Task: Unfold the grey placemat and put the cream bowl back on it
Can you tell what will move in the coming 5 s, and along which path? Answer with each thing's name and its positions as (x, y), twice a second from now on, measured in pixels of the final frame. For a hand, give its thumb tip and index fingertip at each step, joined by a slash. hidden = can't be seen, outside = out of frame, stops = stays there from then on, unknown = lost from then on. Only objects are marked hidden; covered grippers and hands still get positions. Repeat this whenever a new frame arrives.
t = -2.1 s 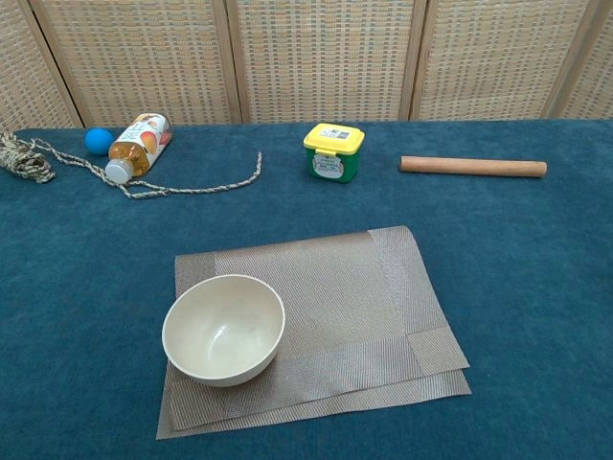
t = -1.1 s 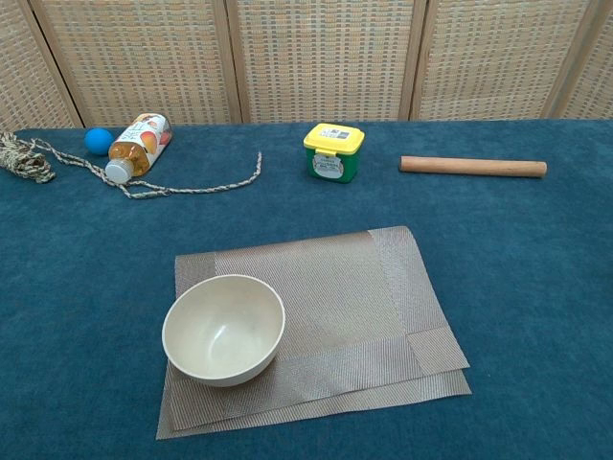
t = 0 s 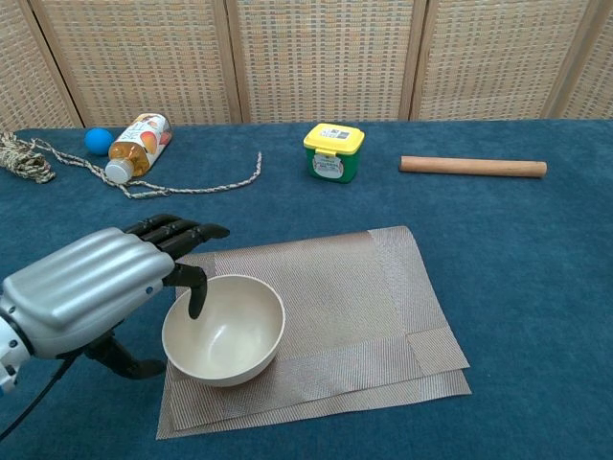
cream bowl: (223, 330) (225, 313) (162, 271) (41, 213) (13, 243) (10, 251) stops
left robot hand: (162, 366)/(193, 315) (188, 361)/(199, 335) (132, 319)/(132, 307) (16, 257)/(16, 243) (0, 273)/(1, 257) (3, 293)/(23, 239) (51, 317)/(98, 243) (116, 411)/(178, 322) (152, 436)/(207, 357) (165, 429)/(212, 361) (162, 429)/(208, 362)

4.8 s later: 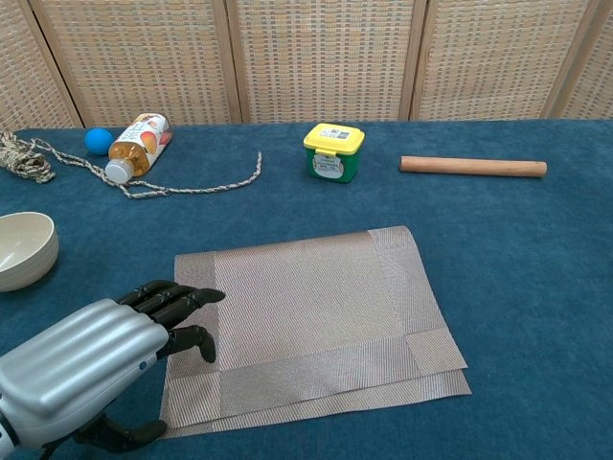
grey woven placemat: (306, 330) (306, 330) (306, 330) (310, 325) (314, 317) (313, 321) (292, 332) (268, 332) (256, 292) (250, 277) (249, 274)
left robot hand: (164, 426)/(210, 359) (159, 431)/(207, 364) (169, 421)/(212, 362) (191, 408)/(223, 362) (198, 391)/(235, 334) (216, 377)/(252, 320) (178, 333)/(191, 301) (152, 264)/(145, 246) (163, 177)/(147, 156) (160, 172)/(130, 123) (116, 173)/(89, 104)

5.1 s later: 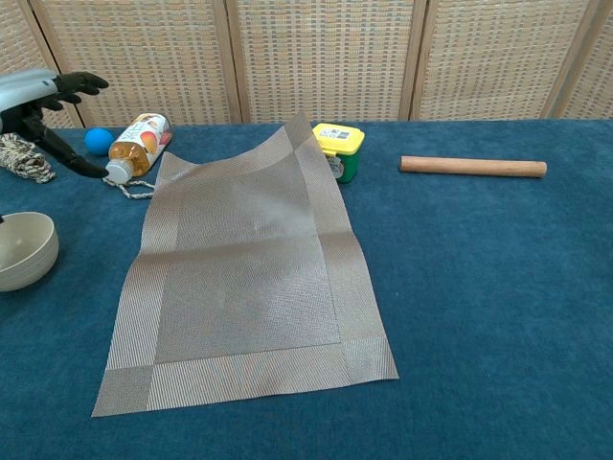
grey woven placemat: (249, 274) (249, 274) (249, 274) (249, 274) (249, 274) (249, 274) (249, 274) (247, 272) (241, 265) stops
right robot hand: outside outside (611, 287)/(605, 156) (459, 355)/(410, 203) (402, 379)/(366, 243) (396, 396)/(363, 268) (378, 396)/(357, 271) (365, 374)/(353, 255) (361, 325)/(359, 245) (366, 313)/(372, 295) (368, 307)/(372, 297)

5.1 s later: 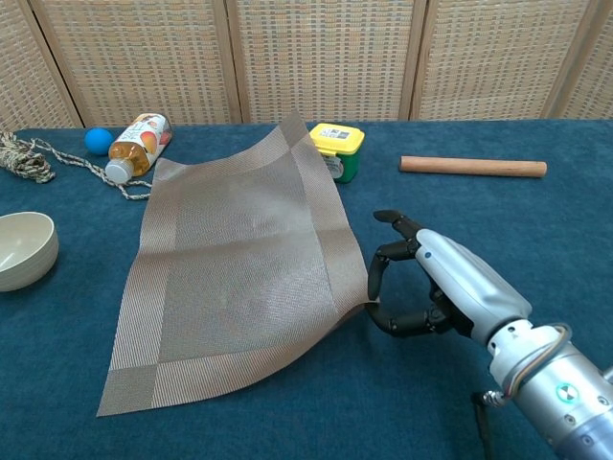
grey woven placemat: (239, 263) (247, 267) (320, 302) (429, 301) (472, 295) (479, 298) stops
left robot hand: outside outside outside outside outside outside (91, 210)/(147, 109) (202, 261)/(251, 197) (236, 285)/(274, 238) (273, 284)/(301, 256) (295, 274)/(309, 262)
right robot hand: (369, 306)/(373, 297) (400, 308)/(402, 296) (518, 285)/(520, 274) outside outside outside outside outside outside outside outside

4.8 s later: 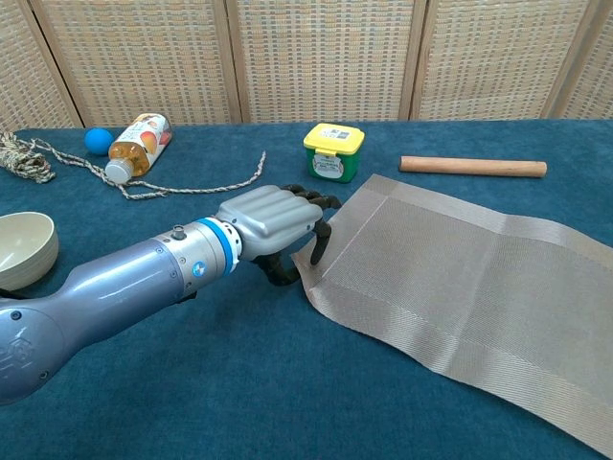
grey woven placemat: (482, 298) (482, 298) (466, 309) (445, 325) (428, 348) (423, 359) stops
left robot hand: (297, 274)/(314, 262) (291, 274)/(302, 264) (271, 294)/(281, 284) (241, 330)/(252, 320) (210, 405)/(226, 395) (200, 450)/(219, 446) (171, 458)/(260, 401) (65, 367)/(171, 261) outside outside outside

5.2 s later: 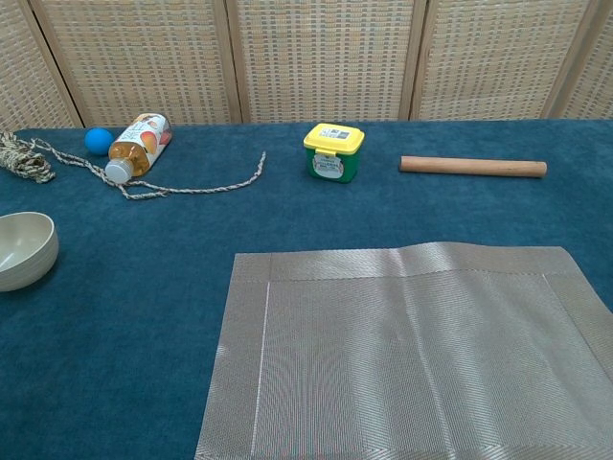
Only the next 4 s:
cream bowl: (10, 251) (16, 246) (34, 238) (98, 226) (207, 218) (369, 287) (412, 318) stops
left robot hand: outside (3, 282)/(3, 261) (16, 278)/(16, 263) (69, 266)/(69, 257) (172, 260)/(174, 251) (320, 321)/(324, 312) (360, 356)/(370, 339) (269, 326)/(326, 234) outside

